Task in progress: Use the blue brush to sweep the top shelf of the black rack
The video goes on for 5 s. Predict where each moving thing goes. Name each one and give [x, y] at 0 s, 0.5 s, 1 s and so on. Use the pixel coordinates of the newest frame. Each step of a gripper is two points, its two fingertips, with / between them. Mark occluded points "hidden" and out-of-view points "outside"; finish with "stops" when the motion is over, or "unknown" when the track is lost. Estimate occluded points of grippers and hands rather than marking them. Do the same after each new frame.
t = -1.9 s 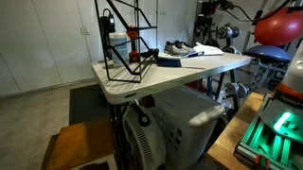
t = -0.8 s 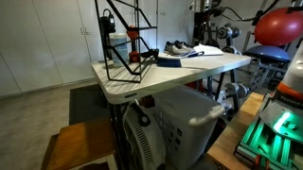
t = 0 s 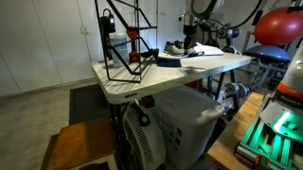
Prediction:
blue and white hand brush: [177, 59] [177, 59] [177, 59] [177, 59] [177, 59] [177, 59] [178, 57] [181, 46] [190, 25] [199, 5] [202, 1]
gripper: [188, 49]/[185, 55] [185, 51]/[183, 55] [181, 51]/[180, 55] [175, 52]/[174, 56] [172, 53]/[170, 57] [170, 57]/[168, 60] [170, 58]/[169, 60] [172, 47]/[171, 48] [178, 27]/[177, 29] outside outside

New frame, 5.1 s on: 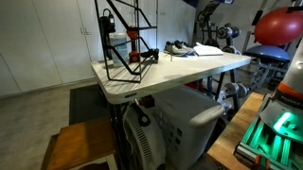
blue and white hand brush: [203, 1] hidden hidden hidden hidden hidden hidden hidden [180, 0] [182, 0] hidden

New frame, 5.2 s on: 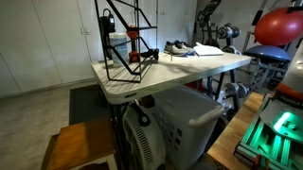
blue and white hand brush: hidden hidden [169, 0] hidden hidden hidden hidden hidden [199, 2] [201, 16] [202, 33]
gripper: outside outside outside outside outside outside outside outside outside [194, 19]/[193, 18] [195, 34]/[192, 35]

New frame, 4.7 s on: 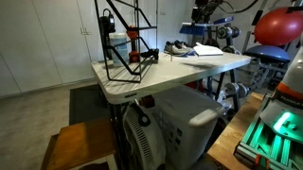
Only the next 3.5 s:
blue and white hand brush: [202, 26] [201, 37] [200, 41] [197, 46] [194, 53] [193, 55] [190, 56] [190, 56]
gripper: [195, 28]/[193, 28] [194, 38]/[191, 40] [193, 39]/[190, 41] [192, 46]/[189, 47] [190, 52]/[187, 53] [189, 55]/[185, 56] [191, 49]/[184, 50] [193, 38]/[187, 39]

